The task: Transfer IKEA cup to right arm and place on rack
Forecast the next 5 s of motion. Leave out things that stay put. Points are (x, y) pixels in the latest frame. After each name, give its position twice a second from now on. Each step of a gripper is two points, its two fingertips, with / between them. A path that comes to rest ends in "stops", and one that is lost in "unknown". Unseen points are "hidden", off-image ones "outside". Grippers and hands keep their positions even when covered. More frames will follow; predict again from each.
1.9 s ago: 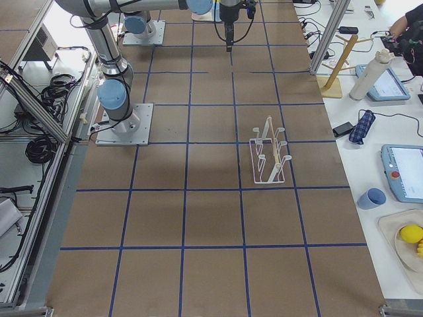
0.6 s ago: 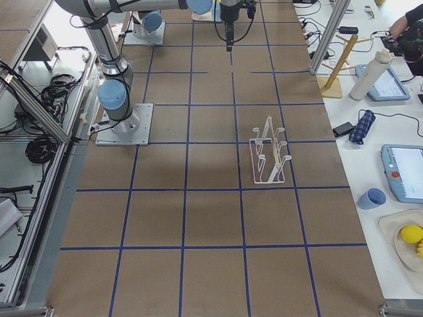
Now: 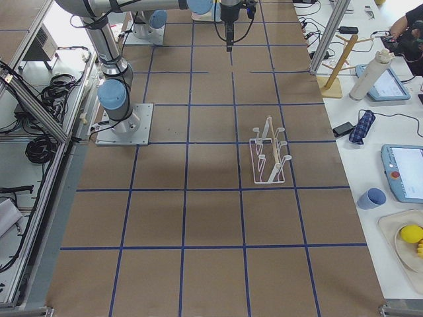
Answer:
robot's left gripper: outside outside outside/(197, 2) outside/(200, 4) (206, 2)/(201, 6) (205, 4)/(201, 8) (204, 6)/(200, 9) (203, 8)/(200, 11) (201, 10)/(201, 10) (202, 4)/(202, 4) outside

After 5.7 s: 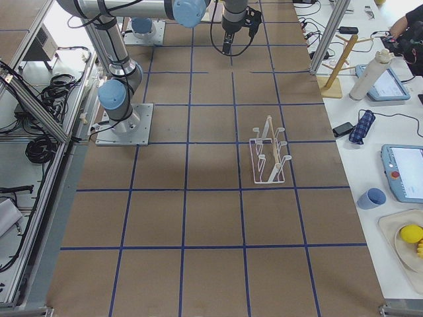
robot's left gripper: (218, 11)/(218, 11) (217, 18)/(217, 18) (218, 13)/(218, 13) (218, 15)/(218, 14) (218, 20)/(218, 19) stops
robot's right gripper: (231, 34)/(227, 53) (231, 26)/(223, 47) (234, 16)/(224, 37) (237, 11)/(224, 31) (234, 10)/(219, 28) (228, 9)/(210, 23) (227, 10)/(209, 23) (230, 9)/(211, 21) stops

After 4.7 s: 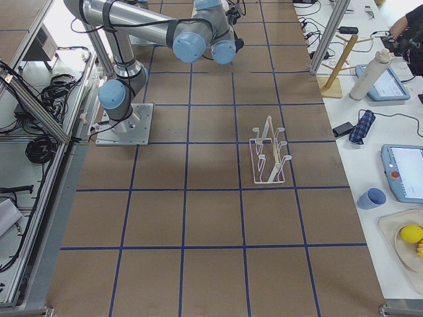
pale pink cup: hidden hidden hidden hidden hidden hidden hidden hidden (231, 85) (239, 98) (246, 111)
robot's left gripper: (220, 21)/(220, 20) (220, 21)/(220, 20) (220, 21)/(220, 21) (220, 21)/(220, 21) (220, 22)/(220, 20) (220, 26)/(224, 10) (231, 28)/(235, 10) (231, 36)/(234, 26) (233, 25)/(236, 24) outside/(233, 1) outside
robot's right gripper: (232, 8)/(213, 19) (230, 8)/(212, 19) (229, 8)/(212, 19) (228, 9)/(214, 18) (228, 9)/(215, 18) (228, 10)/(216, 18) (230, 19)/(218, 29) (227, 44)/(218, 56) (236, 78)/(230, 90) (246, 97)/(243, 108) (252, 107)/(250, 118)

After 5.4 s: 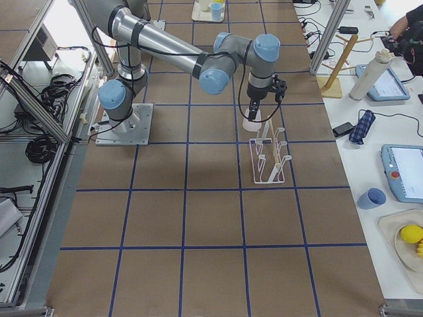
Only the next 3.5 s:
pale pink cup: (252, 120) (253, 125) (254, 130) (254, 133) (254, 136) stops
robot's right gripper: (253, 110)/(251, 121) (255, 114)/(253, 125) (256, 118)/(254, 130) (260, 109)/(257, 126) (252, 75)/(251, 91) (234, 48)/(234, 61) (230, 36)/(231, 49) (231, 37)/(232, 50)

